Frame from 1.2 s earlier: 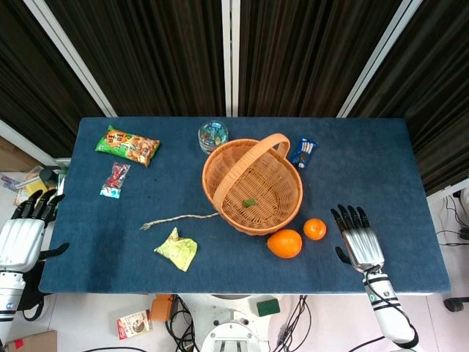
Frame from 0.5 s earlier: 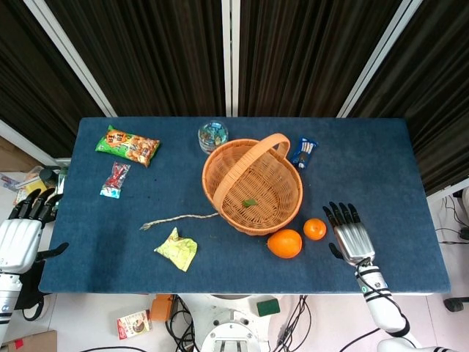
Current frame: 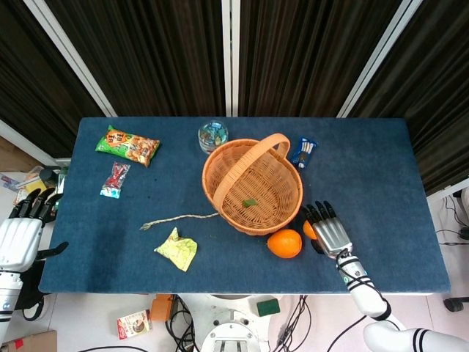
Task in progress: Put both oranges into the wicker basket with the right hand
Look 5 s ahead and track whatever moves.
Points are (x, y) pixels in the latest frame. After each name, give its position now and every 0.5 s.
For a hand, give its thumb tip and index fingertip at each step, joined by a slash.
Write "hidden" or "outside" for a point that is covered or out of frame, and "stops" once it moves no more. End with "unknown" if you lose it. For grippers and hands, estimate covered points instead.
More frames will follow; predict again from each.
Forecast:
small orange: (314, 229) (318, 227) (307, 214) (275, 197) (251, 188) (236, 188) stops
left robot hand: (67, 243)/(62, 194) (69, 244)/(64, 195) (70, 244)/(65, 195) (70, 243)/(65, 194) (70, 243)/(65, 194) (70, 244)/(66, 195) stops
right robot hand: (312, 241)/(302, 208) (313, 238)/(306, 214) (304, 226)/(296, 204) (272, 209)/(261, 185) (249, 200)/(235, 173) (242, 198)/(225, 166) (278, 221)/(266, 186) (311, 249)/(304, 210) (305, 266)/(301, 228) (296, 267)/(291, 229) (289, 264)/(285, 227)

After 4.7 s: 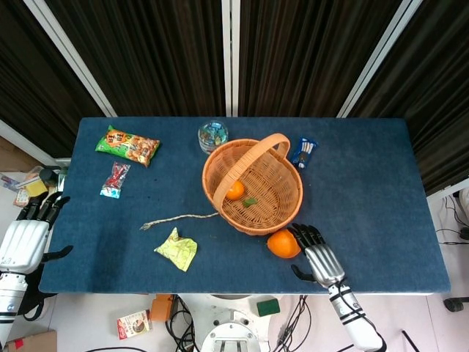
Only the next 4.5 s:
large orange: (284, 243) (284, 243) (284, 243) (287, 244) (294, 230) (275, 200) (250, 191) (258, 199) (271, 205) (271, 205)
right robot hand: (292, 265)/(287, 228) (287, 263)/(283, 227) (285, 259)/(282, 227) (287, 258)/(285, 230) (293, 246)/(292, 216) (275, 215)/(271, 186) (253, 205)/(247, 176) (260, 213)/(254, 176) (311, 229)/(312, 187) (359, 241)/(366, 201)

